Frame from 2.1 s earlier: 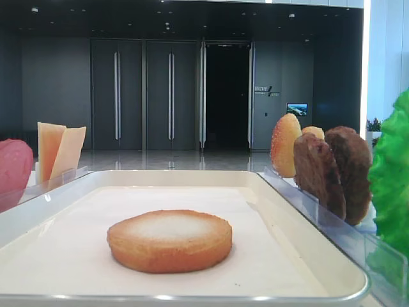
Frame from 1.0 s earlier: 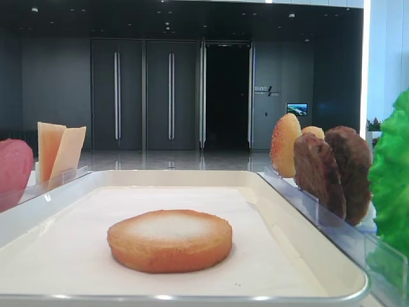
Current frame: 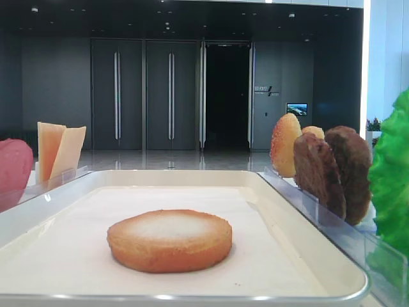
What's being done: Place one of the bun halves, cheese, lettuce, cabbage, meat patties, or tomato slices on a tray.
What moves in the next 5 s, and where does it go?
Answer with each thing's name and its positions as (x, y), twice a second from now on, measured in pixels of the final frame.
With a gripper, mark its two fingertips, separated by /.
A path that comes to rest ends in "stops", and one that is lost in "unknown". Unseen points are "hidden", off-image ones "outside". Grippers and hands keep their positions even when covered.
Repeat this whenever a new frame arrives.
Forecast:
green lettuce leaf: (404, 180) (404, 180) (404, 180) (404, 180) (402, 178) (398, 147) (372, 78) (256, 65) (39, 58) (37, 62) (71, 103)
robot's right gripper: outside outside (391, 69)/outside (376, 97)/outside (400, 101)/outside outside outside outside outside (80, 18)/(83, 23) (85, 73)/(88, 77)

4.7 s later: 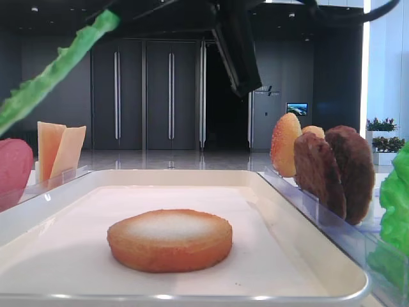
green lettuce leaf: (51, 78) (82, 118) (112, 154) (130, 175) (133, 180) (149, 182) (153, 191) (161, 198) (171, 225) stops
robot's right gripper: (84, 43)/(87, 48) (102, 81)/(105, 86) (124, 95)/(126, 99) (135, 114)/(138, 117) (140, 120)/(143, 123) (165, 129)/(167, 132) (170, 135)/(172, 138) (167, 132)/(188, 154) (180, 116)/(213, 140) (232, 35)/(266, 59) outside

